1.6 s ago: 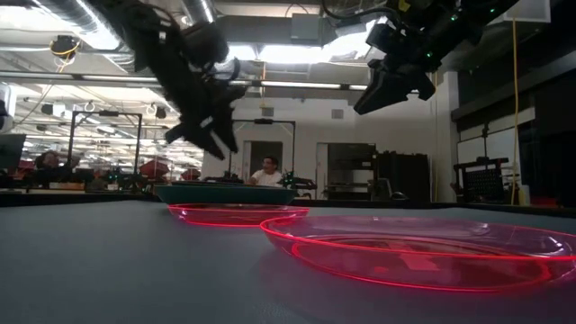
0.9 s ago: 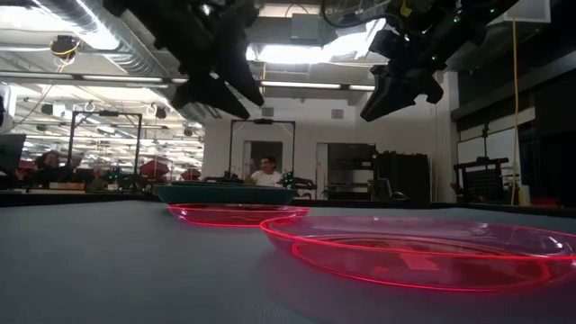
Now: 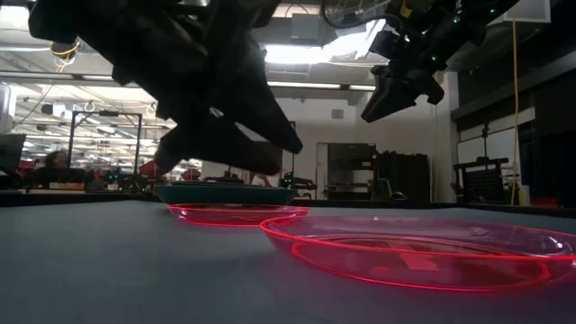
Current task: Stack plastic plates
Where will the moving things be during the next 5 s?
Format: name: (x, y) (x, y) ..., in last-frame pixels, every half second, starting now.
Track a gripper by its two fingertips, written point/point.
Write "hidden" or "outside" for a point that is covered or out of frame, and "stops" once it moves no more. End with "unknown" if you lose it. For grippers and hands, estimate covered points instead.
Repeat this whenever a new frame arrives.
translucent pink plastic plate: (420, 251) (420, 251) (420, 251) (420, 251) (420, 251) (420, 251) (420, 251) (420, 251) (420, 251) (420, 248) (425, 223)
robot's left gripper: (278, 166)/(296, 146) (300, 192)/(324, 172) (284, 213)/(308, 196) (268, 233)/(294, 213) (265, 240)/(293, 214) (262, 243)/(294, 213) (271, 243)/(303, 214) (273, 243)/(304, 216) (280, 238)/(291, 230) (286, 234)/(286, 234) (289, 214)/(289, 214)

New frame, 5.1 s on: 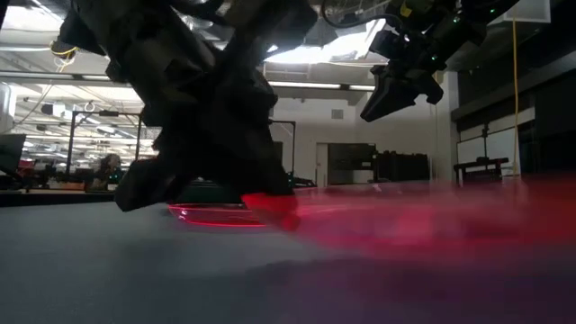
translucent pink plastic plate: (427, 217) (366, 77) (295, 42) (264, 80) (245, 117) (227, 167) (229, 187) (227, 184) (233, 184) (233, 186) hidden
robot's left gripper: (287, 208)/(287, 208) (260, 114)/(260, 114) (224, 56)/(224, 56) (225, 86)/(225, 86) (216, 111)/(216, 111) (194, 155)/(194, 155) (196, 185)/(196, 185) (193, 188)/(198, 186) (199, 177)/(207, 172) (198, 173)/(206, 168) (197, 165)/(204, 160)
robot's right gripper: (366, 119)/(363, 117) (366, 119)/(362, 117) (366, 119)/(363, 117) (366, 119)/(363, 117) (364, 134)/(361, 132) (358, 147)/(355, 145) (344, 135)/(342, 133) stops

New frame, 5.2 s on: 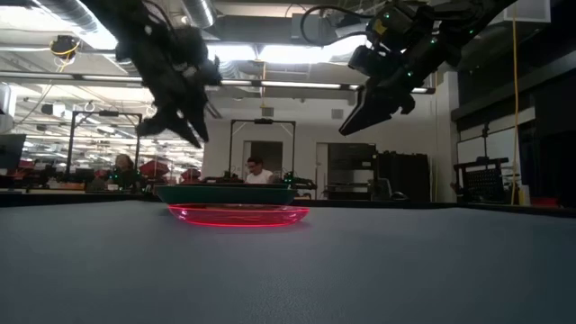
translucent pink plastic plate: (238, 215) (238, 215) (238, 215) (238, 215) (238, 215) (238, 215) (235, 215) (232, 214) (228, 213) (233, 197) (246, 192)
robot's left gripper: (201, 147)/(207, 142) (213, 92)/(217, 85) (215, 80)/(218, 74) stops
robot's right gripper: (343, 133)/(341, 132) (340, 121)/(336, 122) (308, 97)/(307, 101) (304, 157)/(306, 160) (303, 178)/(307, 182) (306, 183)/(311, 188) (302, 204)/(307, 209) (296, 209)/(301, 214) (288, 202)/(293, 207) (290, 211)/(295, 215) (292, 212)/(292, 213)

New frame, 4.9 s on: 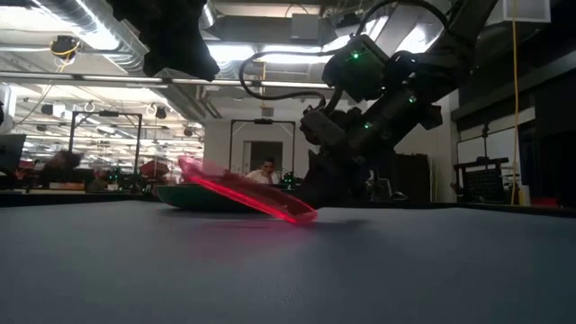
translucent pink plastic plate: (246, 192) (248, 195) (247, 207) (249, 204) (239, 193) (236, 182) (236, 175) (242, 173) (246, 170) stops
robot's right gripper: (292, 212)/(293, 213) (290, 210)/(290, 210) (278, 193)/(278, 193) (281, 193)/(281, 193) (272, 175)/(272, 175) (263, 156)/(263, 156) (264, 145)/(264, 145) (274, 148)/(274, 148) (270, 151)/(270, 151) (270, 150)/(270, 150) (270, 156)/(270, 156)

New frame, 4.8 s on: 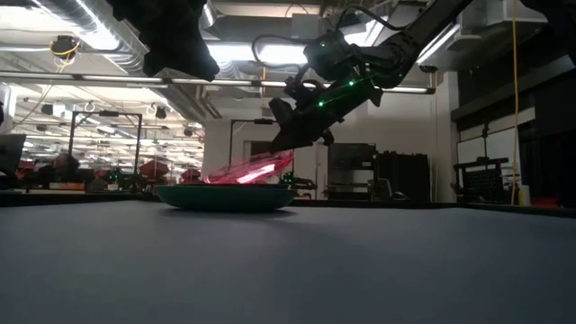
translucent pink plastic plate: (249, 170) (245, 177) (242, 183) (241, 184) (232, 184) (230, 184) (230, 184) hidden hidden hidden hidden
robot's left gripper: (215, 78)/(218, 72) (215, 78)/(218, 72) (215, 78)/(218, 72) (215, 78)/(218, 72) (215, 78)/(218, 72) (216, 116)/(220, 113) (232, 171)/(236, 170) (235, 180)/(239, 179) (240, 154)/(244, 152) (226, 39)/(228, 32) outside
robot's right gripper: (273, 150)/(273, 150) (268, 165)/(268, 165) (271, 172)/(275, 173) (283, 184)/(285, 184) (274, 179)/(276, 179) (267, 175)/(269, 175) (262, 164)/(265, 164) (267, 114)/(269, 114) (297, 65)/(298, 65) (359, 7)/(359, 8) outside

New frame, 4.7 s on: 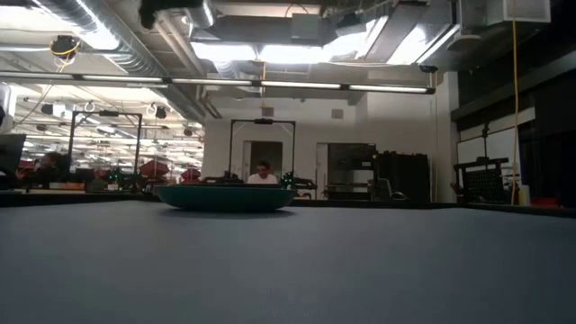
robot's left gripper: (207, 5)/outside outside outside (127, 20)/(122, 11) (143, 37)/(136, 29) (152, 56)/(146, 49) (150, 59)/(143, 53) (151, 60)/(145, 54) (144, 53)/(137, 48) (144, 67)/(137, 62) (144, 71)/(137, 65)
robot's right gripper: outside outside outside (479, 12)/(477, 13) (448, 37)/(446, 38) (439, 64)/(437, 64) (438, 90)/(437, 89) (438, 88)/(436, 87) (438, 88)/(436, 88) (438, 90)/(437, 90) (447, 73)/(445, 73)

